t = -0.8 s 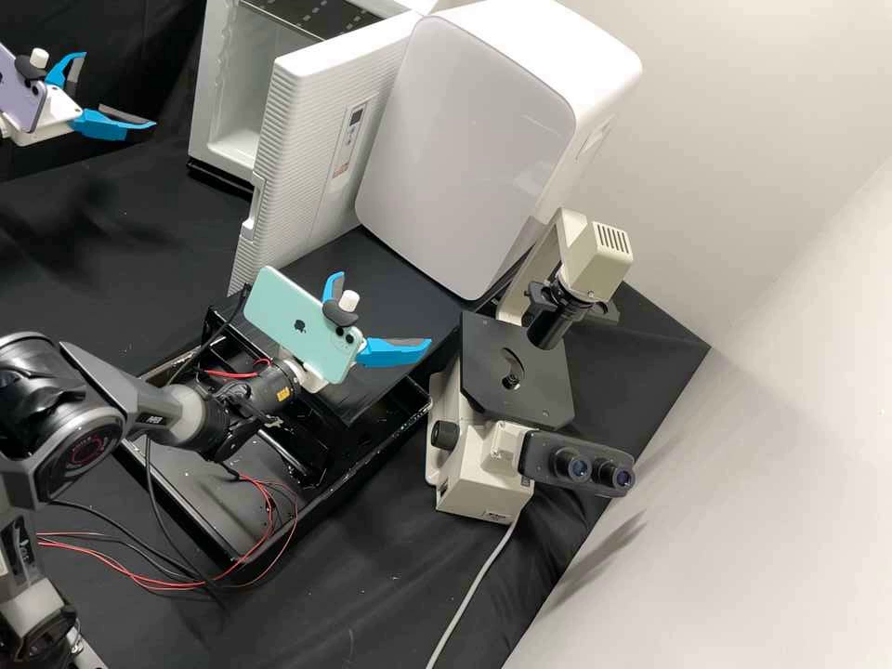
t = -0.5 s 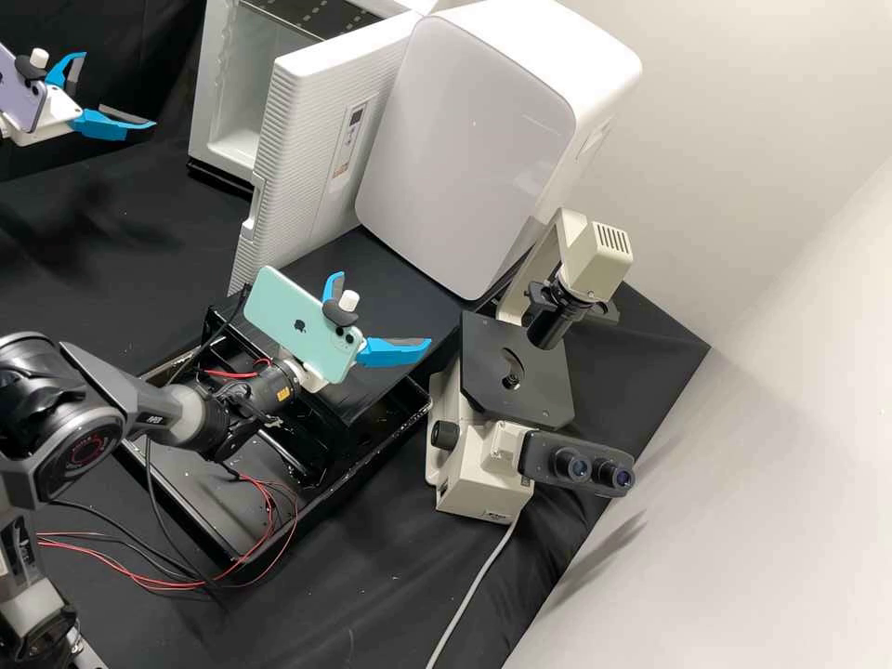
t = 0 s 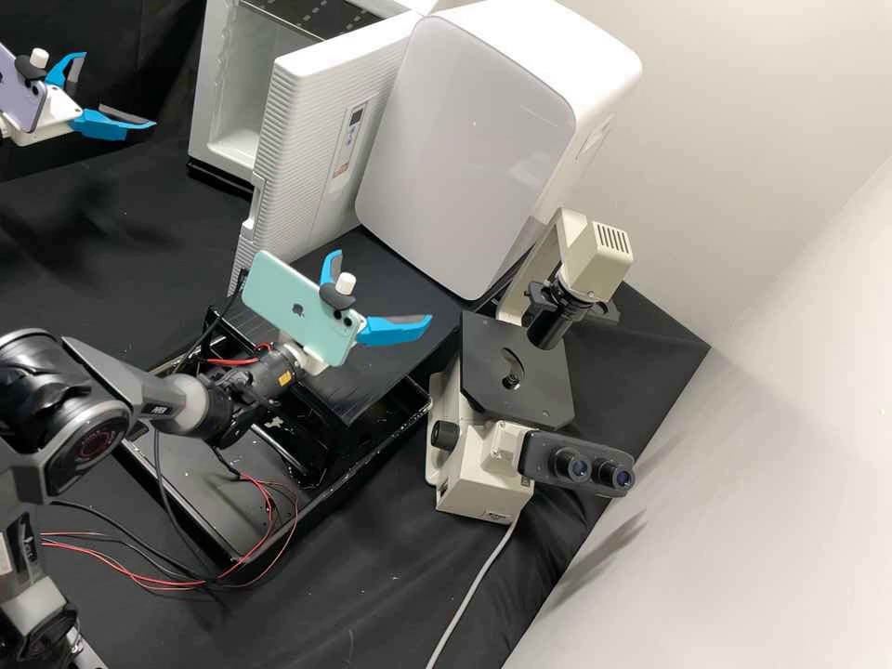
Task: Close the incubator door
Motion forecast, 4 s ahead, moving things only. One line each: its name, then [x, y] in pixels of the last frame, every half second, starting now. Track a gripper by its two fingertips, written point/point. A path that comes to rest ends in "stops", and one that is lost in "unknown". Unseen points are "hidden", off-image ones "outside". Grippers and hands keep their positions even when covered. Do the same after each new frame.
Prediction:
white ribbed incubator door: [321, 148] [321, 148] [321, 148] [316, 144] [308, 137] [282, 113] [288, 98] stops
robot's right gripper: [414, 302]/[374, 270] [444, 218]/[401, 191] [457, 170]/[413, 148] [440, 131]/[395, 116] [408, 97]/[361, 85] [322, 26]/[270, 22] [320, 34]/[267, 27] [321, 60]/[268, 52] [346, 121]/[228, 94]

